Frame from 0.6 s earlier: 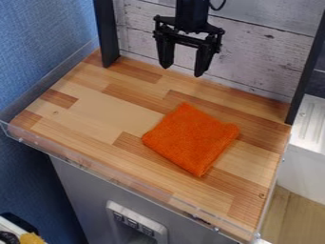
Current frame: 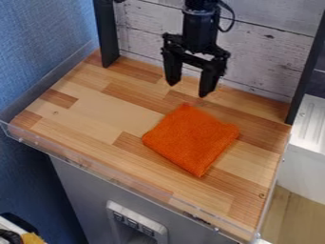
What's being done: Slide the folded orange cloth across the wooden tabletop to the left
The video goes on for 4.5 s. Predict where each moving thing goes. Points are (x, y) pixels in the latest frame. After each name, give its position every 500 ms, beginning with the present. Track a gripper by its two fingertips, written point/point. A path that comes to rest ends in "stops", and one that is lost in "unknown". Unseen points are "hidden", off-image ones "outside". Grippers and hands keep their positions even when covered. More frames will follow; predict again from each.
folded orange cloth: (190, 139) (190, 139) (190, 139) (190, 139) (190, 139) (191, 139) (191, 137) (183, 134) (151, 129) (118, 125)
black robot gripper: (172, 85)/(202, 97) (178, 98)/(200, 107) (185, 112)/(197, 116) (190, 125)/(194, 127) (185, 141)/(190, 142) (184, 147)/(189, 149) (187, 145)/(192, 146) (181, 139)/(185, 141) (148, 137)/(153, 139) (116, 134)/(120, 135)

